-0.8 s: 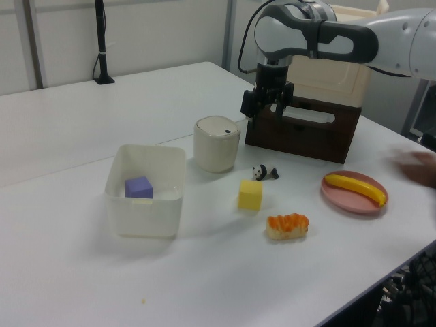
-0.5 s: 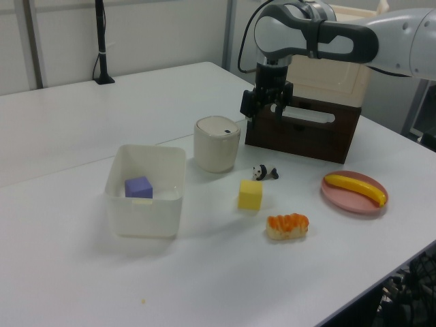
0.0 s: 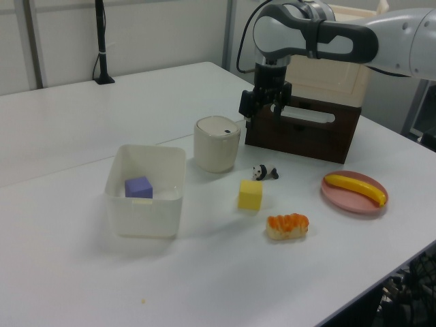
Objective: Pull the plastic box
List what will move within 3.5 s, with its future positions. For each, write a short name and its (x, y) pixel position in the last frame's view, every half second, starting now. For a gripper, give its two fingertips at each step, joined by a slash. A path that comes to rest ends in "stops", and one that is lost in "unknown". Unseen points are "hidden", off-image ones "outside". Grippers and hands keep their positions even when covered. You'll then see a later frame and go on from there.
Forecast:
translucent white plastic box: (146, 190) (146, 190) (146, 190) (146, 190) (146, 190) (182, 191) (201, 189) (201, 189)
purple cube: (138, 189) (138, 189) (138, 189) (138, 189) (138, 189) (169, 190) (189, 189) (189, 189)
gripper: (276, 121)/(251, 129) (249, 127)/(230, 137) (199, 145)/(190, 162) (169, 157)/(161, 177) (182, 168)/(178, 187) (213, 167)/(215, 184) (239, 155)/(241, 169) (253, 124)/(242, 138)

